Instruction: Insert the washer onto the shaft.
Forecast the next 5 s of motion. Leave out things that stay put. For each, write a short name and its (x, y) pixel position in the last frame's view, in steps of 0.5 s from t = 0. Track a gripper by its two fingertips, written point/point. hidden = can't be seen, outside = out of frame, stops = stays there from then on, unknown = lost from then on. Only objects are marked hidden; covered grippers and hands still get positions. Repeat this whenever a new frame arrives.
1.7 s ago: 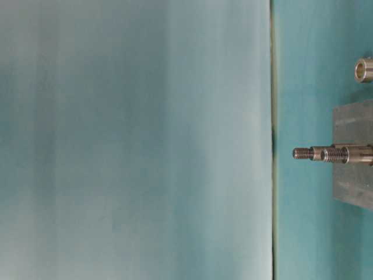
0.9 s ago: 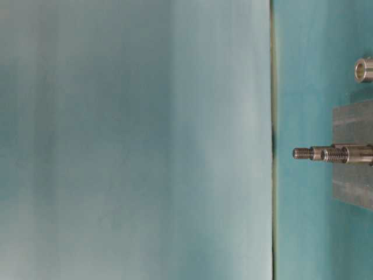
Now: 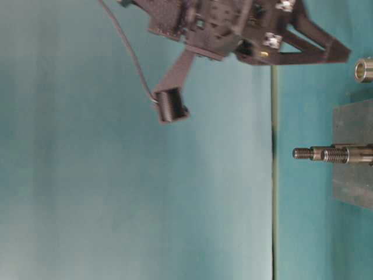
small brass washer: (364, 70) (364, 70) (364, 70) (364, 67) (313, 101) (279, 141) (293, 152) (314, 153) (328, 153) stops
robot's right gripper: (347, 62)/(319, 63) (368, 82)/(338, 81) outside/(350, 77) (372, 73)/(360, 73) (307, 107)/(298, 106) (275, 157)/(268, 154) (295, 162)/(286, 158) (311, 163)/(301, 160) (330, 165)/(307, 158) (328, 162)/(307, 154) (334, 93)/(312, 94)

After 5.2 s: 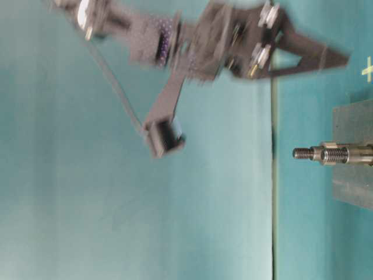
large brass washer: hidden hidden hidden hidden (326, 103) (330, 127) (333, 151) (343, 156) (355, 155) (365, 155) (365, 155)
robot's right gripper: (354, 60)/(330, 65) outside outside outside (309, 126)/(299, 125) (314, 164)/(304, 161) (336, 160)/(323, 158) (350, 160)/(333, 157) outside/(347, 157) (351, 173)/(327, 162) (282, 158)/(269, 152)

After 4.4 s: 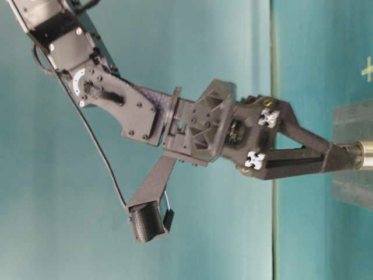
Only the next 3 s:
robot's right gripper: (349, 171)/(326, 160) (306, 171)/(289, 163) (230, 105)/(226, 108) (238, 37)/(233, 49) (268, 11)/(257, 30) (268, 11)/(257, 30) (274, 7)/(262, 26)

